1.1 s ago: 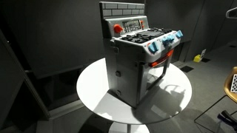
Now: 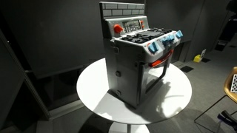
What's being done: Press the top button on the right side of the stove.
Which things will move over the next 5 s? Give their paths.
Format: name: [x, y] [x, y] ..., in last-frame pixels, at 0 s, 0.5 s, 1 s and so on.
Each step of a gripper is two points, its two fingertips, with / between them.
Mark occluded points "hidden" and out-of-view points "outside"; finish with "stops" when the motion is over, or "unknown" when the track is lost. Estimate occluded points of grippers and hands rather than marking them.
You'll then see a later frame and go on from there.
black robot gripper: [218, 50]/[227, 41] [194, 27]/[205, 19] [180, 19]/[191, 12] [168, 19]/[179, 14] [163, 19]/[173, 15] [160, 20]/[170, 16] [154, 22]/[164, 18] [150, 22]/[160, 18] [147, 23]/[156, 20] [146, 23]/[154, 20] [144, 23]/[153, 20]

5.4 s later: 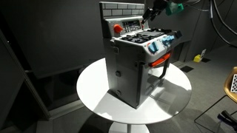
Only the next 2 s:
black robot gripper: [143, 24]/[151, 20] [142, 23]/[151, 20] [142, 20]/[151, 19] [152, 19]/[161, 19] [166, 16]/[175, 17]

